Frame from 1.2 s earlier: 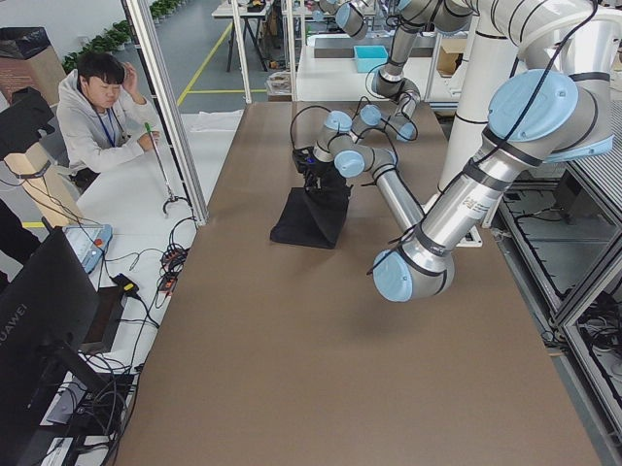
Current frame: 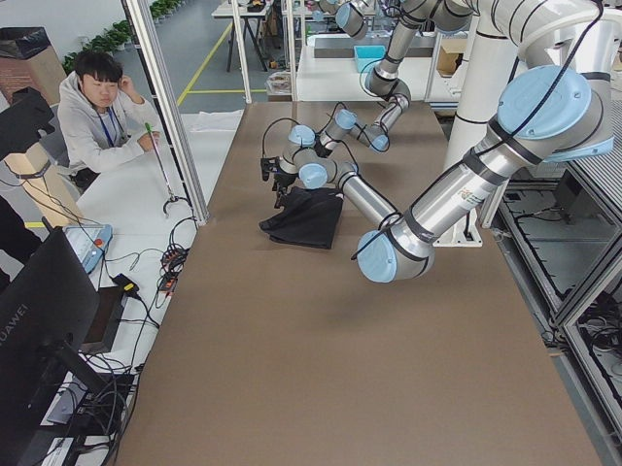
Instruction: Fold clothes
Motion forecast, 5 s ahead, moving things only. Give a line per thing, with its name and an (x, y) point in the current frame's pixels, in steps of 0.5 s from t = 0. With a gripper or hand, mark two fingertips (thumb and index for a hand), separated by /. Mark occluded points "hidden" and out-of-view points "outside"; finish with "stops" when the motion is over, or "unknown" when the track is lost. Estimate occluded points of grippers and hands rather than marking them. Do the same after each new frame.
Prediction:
grabber tool with green handle: (164, 175) (157, 173) (148, 171) (136, 174) (129, 175) (125, 172) (123, 169) (122, 164) (133, 150) (139, 141) (138, 142)
left gripper: (275, 208)/(279, 206) (275, 210)/(278, 208) (275, 213)/(278, 211) (275, 215)/(279, 213) (276, 217)/(280, 215) (276, 219)/(280, 217) (277, 220)/(281, 218) (277, 221)/(281, 220) stops
right gripper: (313, 177)/(317, 176) (314, 184)/(318, 183) (315, 191)/(319, 190) (319, 197)/(323, 196) (313, 194)/(317, 193) (309, 192)/(313, 191) (307, 191)/(310, 190) (304, 190)/(308, 189) (307, 194)/(311, 192) (307, 194)/(311, 192) (302, 190)/(306, 188)
hand on the left: (153, 135)/(158, 138) (139, 135)/(144, 139) (125, 137)/(129, 142) (104, 146)/(109, 151) (100, 154)/(103, 160) (100, 158)/(102, 165) (102, 160)/(102, 167) (104, 162)/(103, 169) (99, 163)/(101, 170) (94, 164)/(97, 171) (88, 165)/(91, 172)
hand on the right: (119, 85)/(120, 78) (121, 82)/(122, 75) (123, 80)/(123, 72) (117, 82)/(115, 77) (108, 111)/(104, 112) (106, 126)/(102, 132) (108, 136)/(105, 143) (110, 146)/(108, 154) (105, 146)/(103, 155) (102, 146)/(99, 155) (99, 146)/(96, 154)

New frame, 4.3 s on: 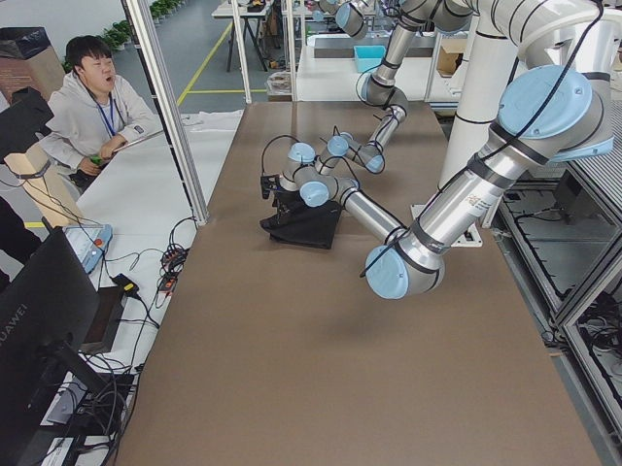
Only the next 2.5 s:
left gripper: (278, 225)/(282, 222) (278, 226)/(282, 223) (278, 226)/(282, 223) (270, 239)/(274, 237) (248, 274)/(253, 273) (231, 302)/(236, 302)
right gripper: (309, 196)/(313, 194) (304, 192)/(308, 190) (299, 187)/(303, 185) (295, 175)/(299, 173) (292, 148)/(297, 146) (290, 127)/(295, 125)
hand on the left: (96, 163)/(99, 171) (90, 164)/(93, 172) (84, 165)/(87, 172) (80, 166)/(83, 172) stops

